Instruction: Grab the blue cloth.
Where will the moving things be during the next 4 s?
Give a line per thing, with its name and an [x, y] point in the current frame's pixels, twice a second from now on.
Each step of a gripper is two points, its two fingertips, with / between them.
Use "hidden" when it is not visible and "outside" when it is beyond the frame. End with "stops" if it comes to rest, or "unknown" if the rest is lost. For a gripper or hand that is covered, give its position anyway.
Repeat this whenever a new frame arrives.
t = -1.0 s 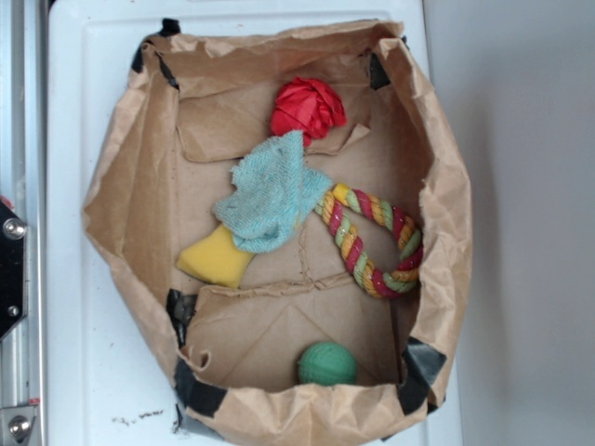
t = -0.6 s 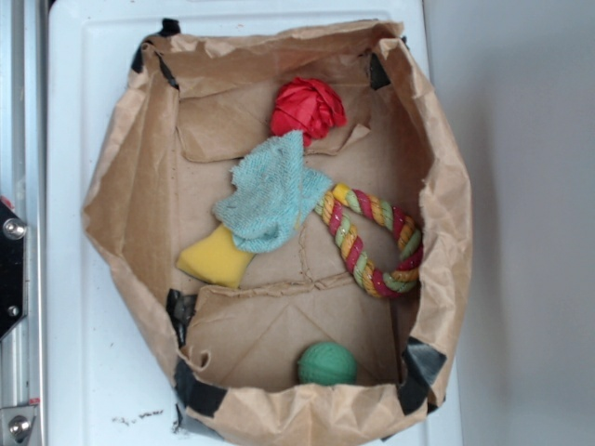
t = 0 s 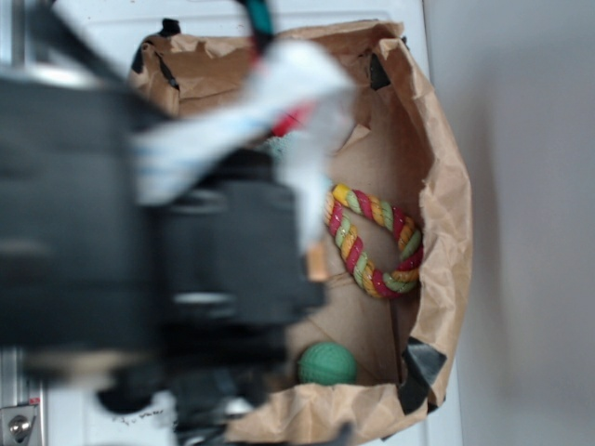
blue cloth: [270, 192] [270, 192] [270, 192] [270, 192] [270, 192] [270, 192] [269, 188] [266, 178] [264, 167]
robot's right gripper: [243, 206]/[258, 338] [346, 176]/[356, 271] [343, 165]/[351, 258] [320, 137]/[345, 226] [295, 152]/[327, 238] [308, 191]/[338, 274] [329, 214]/[347, 264] [343, 219]/[350, 242] [346, 167]/[350, 192]

